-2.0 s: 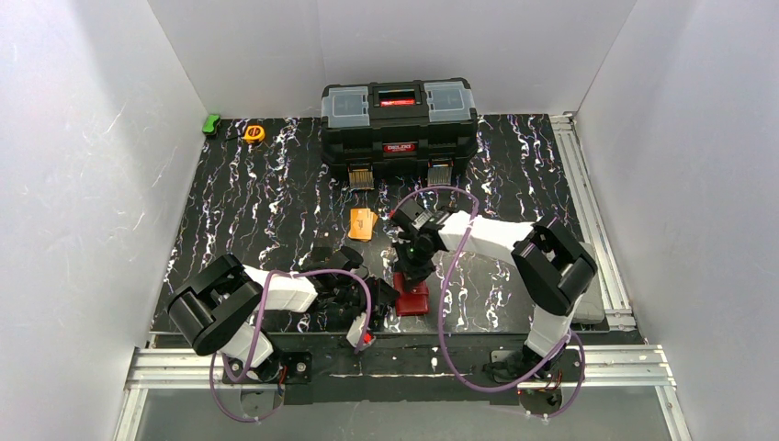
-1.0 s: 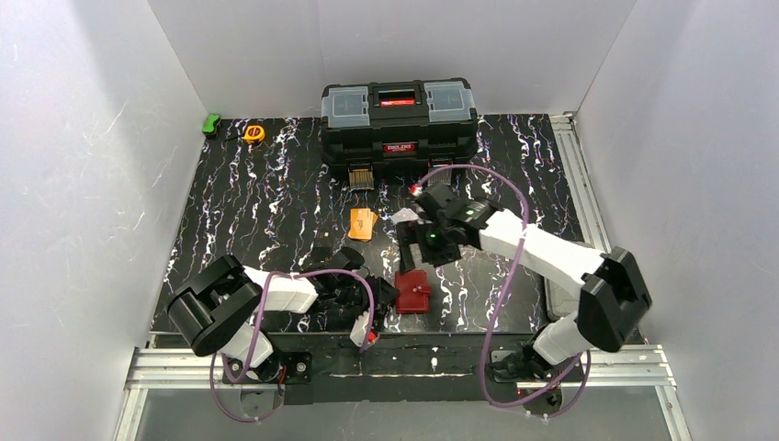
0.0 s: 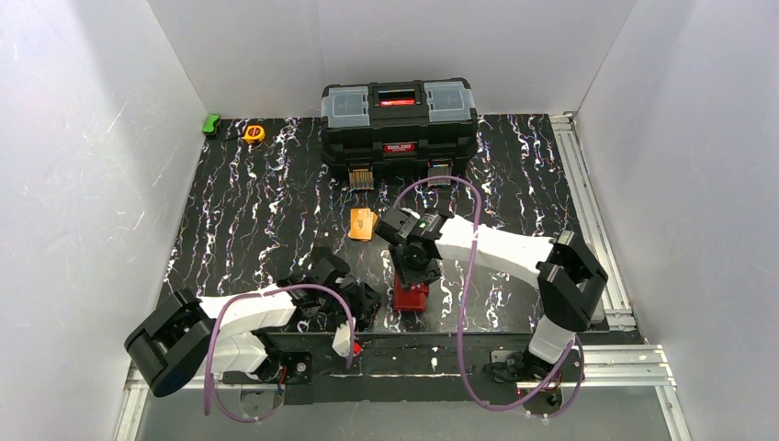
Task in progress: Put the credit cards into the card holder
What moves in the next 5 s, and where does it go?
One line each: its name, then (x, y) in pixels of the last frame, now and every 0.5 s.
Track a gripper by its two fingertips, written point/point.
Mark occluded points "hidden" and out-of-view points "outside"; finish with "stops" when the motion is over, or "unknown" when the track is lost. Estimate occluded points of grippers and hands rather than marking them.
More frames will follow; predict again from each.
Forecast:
left gripper: (382, 296)/(377, 309) (388, 294)/(383, 306) (395, 294)/(389, 306) (399, 297)/(392, 309) (401, 299)/(394, 313) stops

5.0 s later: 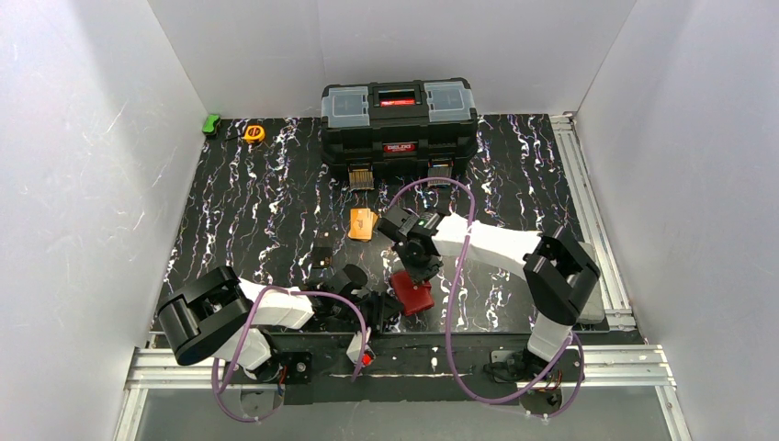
right gripper: (416, 284)/(427, 280) (416, 284)/(427, 280) (416, 284)/(427, 281) (412, 287)/(423, 285) (409, 288)/(420, 285) (408, 290)/(418, 287) (406, 288)/(416, 286) (405, 287)/(414, 285) (402, 288)/(411, 285) stops

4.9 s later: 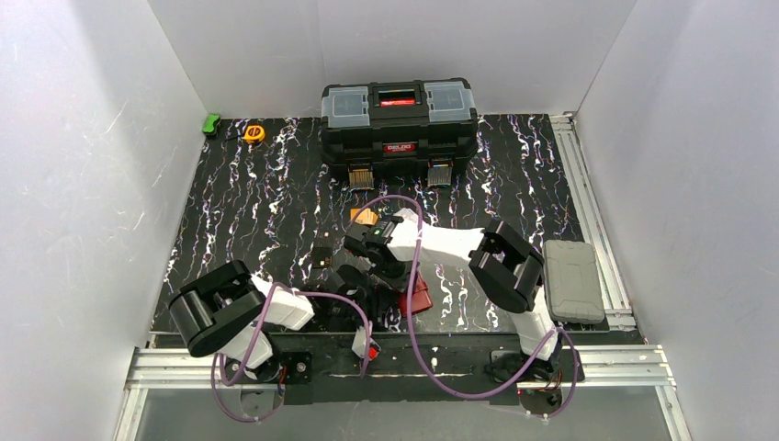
right gripper: (397, 290)/(408, 287) (401, 298)/(415, 291) (407, 293)/(420, 287) (408, 289)/(421, 284) (408, 285)/(420, 281) (411, 286)/(422, 282) stops

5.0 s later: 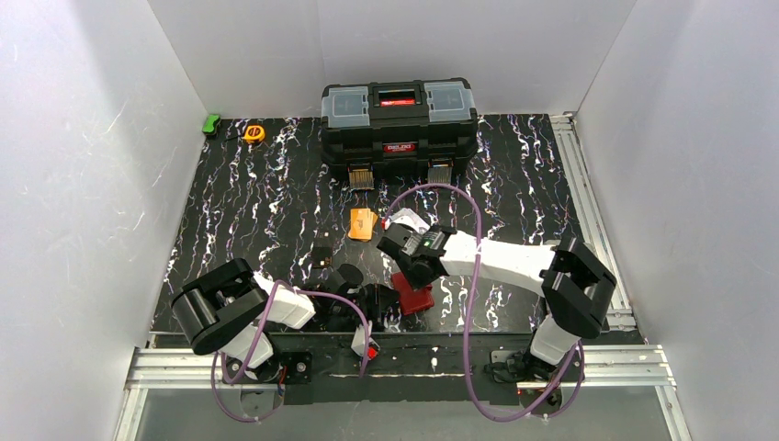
left gripper: (399, 292)/(394, 307) (399, 292)/(394, 307) (399, 292)/(394, 307) (399, 292)/(394, 307) (399, 292)/(395, 307) (398, 292)/(395, 307) (394, 288)/(393, 304) (369, 253)/(366, 272) (321, 194)/(313, 225) (294, 184)/(291, 221) (303, 215)/(306, 245)
right gripper: (415, 290)/(425, 285) (414, 290)/(424, 286) (414, 290)/(424, 286) (413, 291)/(423, 287) (410, 293)/(421, 288) (406, 296)/(419, 290) (402, 297)/(417, 291) (382, 271)/(405, 284) (433, 200)/(452, 230) (508, 168)/(500, 203) (531, 193)/(523, 221)

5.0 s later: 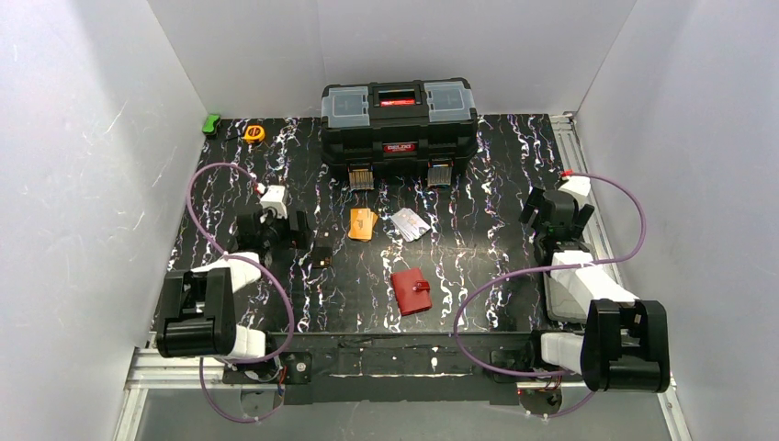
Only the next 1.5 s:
right gripper: (532, 192)/(523, 220) (521, 198)/(510, 227) (506, 231)/(500, 254) (517, 211)/(507, 234)

